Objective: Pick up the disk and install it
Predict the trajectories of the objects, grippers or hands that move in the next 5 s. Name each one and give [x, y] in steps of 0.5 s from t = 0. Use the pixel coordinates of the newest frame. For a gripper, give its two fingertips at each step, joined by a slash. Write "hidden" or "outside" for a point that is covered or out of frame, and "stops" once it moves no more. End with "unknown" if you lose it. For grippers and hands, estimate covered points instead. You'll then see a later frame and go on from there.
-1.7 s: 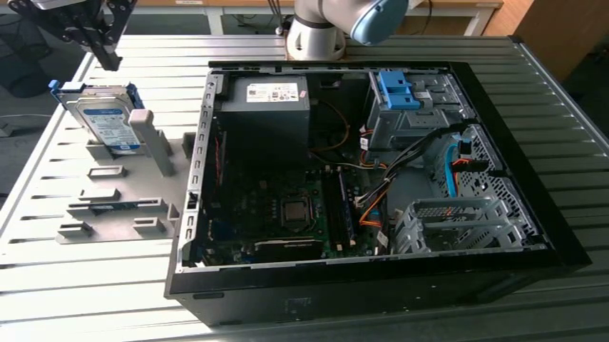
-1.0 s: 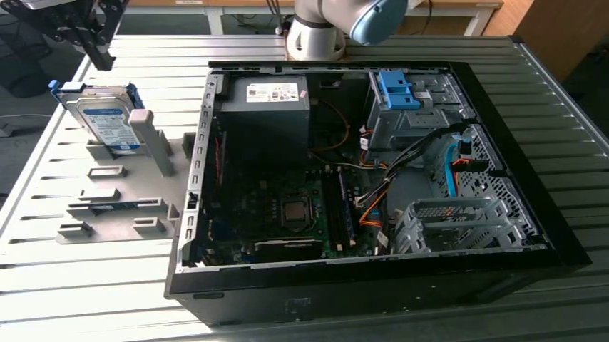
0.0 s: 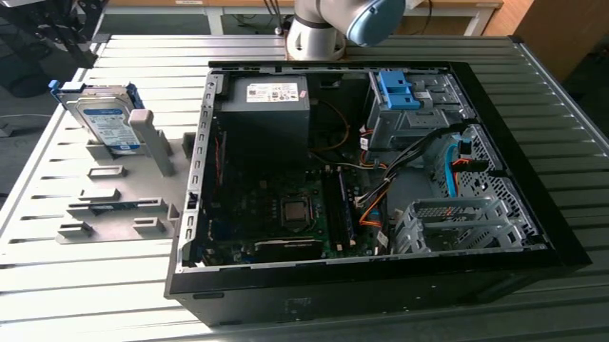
black robot gripper: [86, 68]/[92, 62] [70, 68]/[77, 62] [59, 68]/[65, 63] [50, 68]/[57, 63] [48, 68]/[55, 63] stops

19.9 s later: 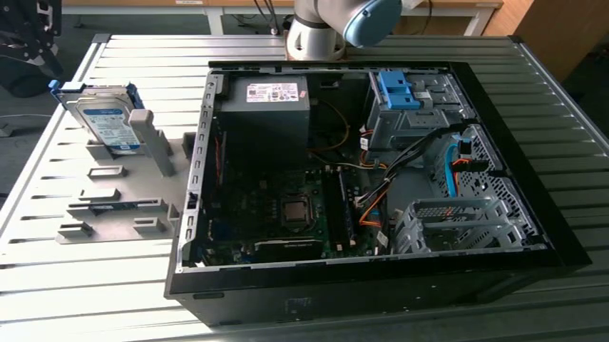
black robot gripper: [56, 78]/[61, 72] [56, 78]/[61, 72] [56, 78]/[61, 72] [56, 78]/[61, 72] [57, 80]/[63, 73] [57, 83]/[65, 74] [58, 86]/[69, 74] [58, 90]/[72, 75] [60, 93]/[75, 76] [62, 97]/[77, 78] [65, 101]/[80, 80]

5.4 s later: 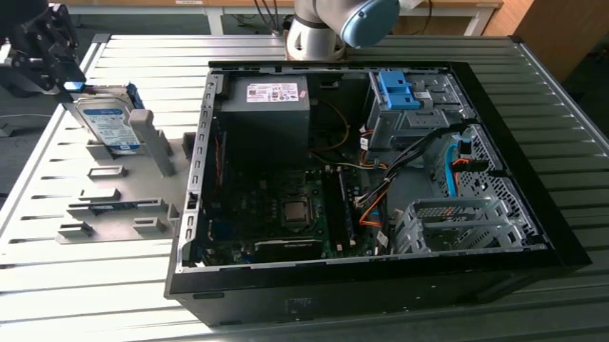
black robot gripper: [67, 104]/[82, 82] [68, 105]/[83, 84] [69, 106]/[84, 85] [71, 108]/[85, 87] [72, 110]/[85, 89] [73, 111]/[86, 90] stops

